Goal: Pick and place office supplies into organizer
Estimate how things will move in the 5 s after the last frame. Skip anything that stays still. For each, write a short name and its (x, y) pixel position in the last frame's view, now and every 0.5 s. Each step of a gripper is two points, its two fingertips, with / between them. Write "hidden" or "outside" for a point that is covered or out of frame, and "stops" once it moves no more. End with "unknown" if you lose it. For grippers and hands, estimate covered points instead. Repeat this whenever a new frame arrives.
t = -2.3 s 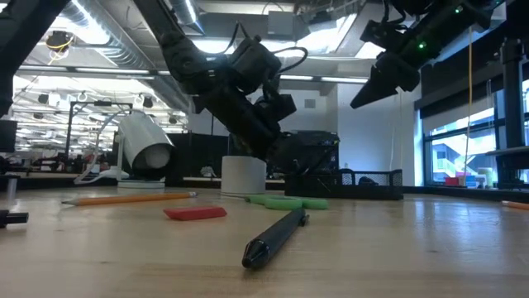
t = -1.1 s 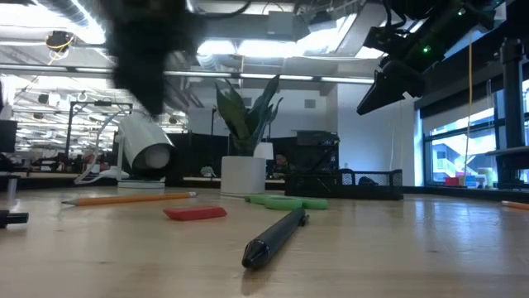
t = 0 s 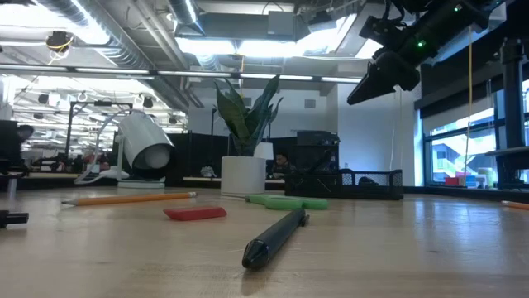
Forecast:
robot's left gripper: outside outside outside outside (114, 153)/(114, 153) (282, 120)/(282, 120) (307, 160)/(307, 160) (293, 166)/(293, 166) (293, 172)/(293, 172) (293, 177)/(294, 177) (293, 177)/(294, 178)
robot's right gripper: (348, 103)/(349, 99) (348, 103)/(349, 99) (348, 103)/(349, 99) (348, 103)/(349, 100) (348, 103)/(349, 99) (354, 108)/(353, 104) (366, 120)/(366, 116) stops

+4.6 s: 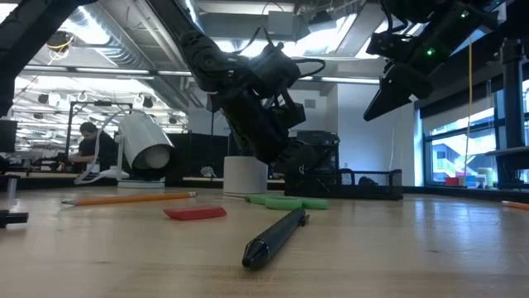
green-handled scissors: (279, 201) (279, 201) (279, 201) (279, 201) (279, 201) (281, 200) (285, 198) (289, 198) (293, 198) stops
robot's left gripper: (293, 177)/(294, 177) (292, 176)/(294, 177) (282, 150)/(286, 153) (254, 156)/(252, 159) (236, 178)/(235, 180) (235, 192)/(235, 194) (235, 200)/(235, 202) (238, 211)/(238, 212) (238, 211)/(239, 212) (239, 210)/(240, 211) (241, 208)/(242, 209)
robot's right gripper: (365, 119)/(365, 116) (365, 119)/(365, 116) (368, 121)/(368, 118) (369, 122)/(368, 121) (362, 124)/(360, 125) (339, 135)/(339, 137) (315, 155)/(315, 156) (328, 176)/(334, 184) (334, 179)/(340, 189) (328, 196)/(334, 207) (331, 201)/(333, 204)

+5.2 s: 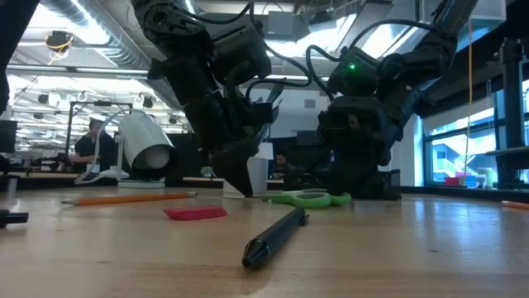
green-handled scissors: (294, 199) (305, 163) (315, 128) (326, 102) (335, 115) (330, 135) (326, 146) stops
robot's left gripper: (243, 203)/(243, 204) (243, 142)/(245, 144) (198, 132)/(200, 133) (171, 158)/(174, 161) (171, 157)/(174, 160) (171, 157)/(174, 159) (172, 157)/(175, 159) (170, 162)/(173, 164) (137, 169)/(141, 167) (84, 179)/(89, 179) (82, 198)/(86, 199)
robot's right gripper: (330, 199)/(331, 202) (340, 175)/(340, 177) (343, 130)/(343, 130) (348, 79)/(346, 77) (351, 89)/(349, 87) (344, 115)/(342, 113) (342, 122)/(334, 114) (346, 105)/(338, 90) (346, 110)/(335, 102) (339, 114)/(328, 106) (336, 112)/(325, 103)

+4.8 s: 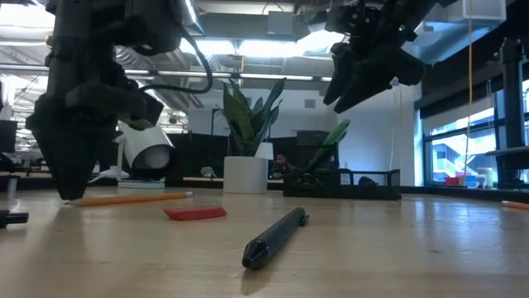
orange pencil: (130, 199) (138, 199) (138, 199) (155, 201) (179, 201) (211, 200) (231, 199) (235, 199) (257, 197) (283, 170) (309, 137)
robot's left gripper: (71, 200)/(76, 201) (99, 183)/(104, 183) (88, 207)/(94, 208) (78, 219)/(78, 220) (113, 217)/(113, 217) (153, 217)/(153, 217) (166, 217)/(166, 217) (168, 216)/(168, 216) (192, 171)/(192, 170) (171, 140)/(172, 142) (161, 165)/(162, 169)
robot's right gripper: (336, 112)/(326, 103) (336, 112)/(326, 104) (336, 112)/(326, 104) (337, 119)/(333, 116) (335, 136)/(329, 139) (327, 176)/(322, 173) (296, 210)/(292, 204) (298, 213)/(297, 211) (303, 206)/(302, 205) (328, 127)/(328, 125) (358, 78)/(357, 77)

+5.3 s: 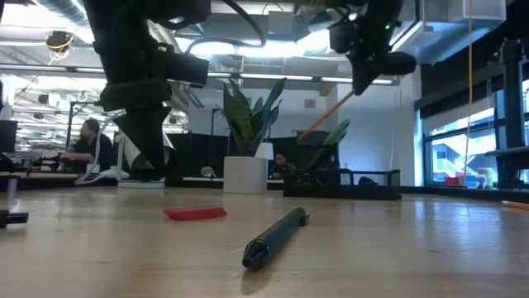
orange pencil: (325, 117) (319, 132) (314, 147) (309, 159) stops
red eraser: (195, 214) (195, 214) (195, 214) (195, 214) (195, 214) (195, 214) (195, 214) (195, 214) (193, 213) (189, 212) (203, 203)
robot's left gripper: (162, 165)/(162, 169) (163, 165)/(163, 168) (163, 164)/(164, 168) (162, 164)/(164, 167) (202, 155)/(205, 153) (219, 162)/(220, 152) (200, 192)/(206, 194) (210, 198)/(224, 199) (191, 227)/(203, 232) (204, 216)/(207, 218) (218, 197)/(221, 198)
robot's right gripper: (357, 95)/(356, 94) (344, 125)/(343, 124) (337, 129)/(333, 127) (329, 107)/(323, 103) (338, 51)/(333, 53) (377, 83)/(372, 83) (387, 111)/(381, 108) stops

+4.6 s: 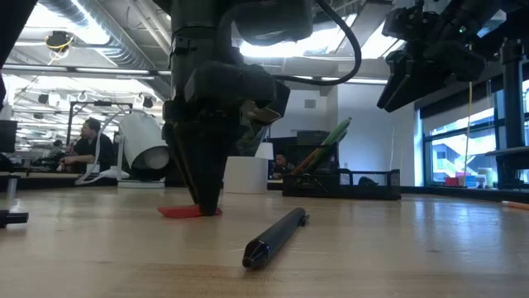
red eraser: (190, 212) (206, 200) (257, 177) (303, 160) (303, 170) (304, 171) (315, 189) stops
robot's left gripper: (208, 210)/(211, 211) (220, 197)/(223, 197) (263, 173)/(266, 173) (313, 147)/(316, 148) (311, 162)/(313, 163) (313, 163)/(317, 166) (311, 123)/(316, 123) (300, 88)/(313, 70) (290, 124)/(316, 112) (244, 175)/(283, 170) (234, 225)/(279, 226)
robot's right gripper: (386, 110)/(379, 106) (388, 111)/(379, 107) (387, 111)/(379, 107) (406, 115)/(403, 110) (411, 117)/(408, 112) (411, 117)/(408, 112) (412, 117)/(409, 113) (411, 116)/(407, 112) (405, 113)/(402, 110) (405, 114)/(402, 110) (401, 111)/(397, 107)

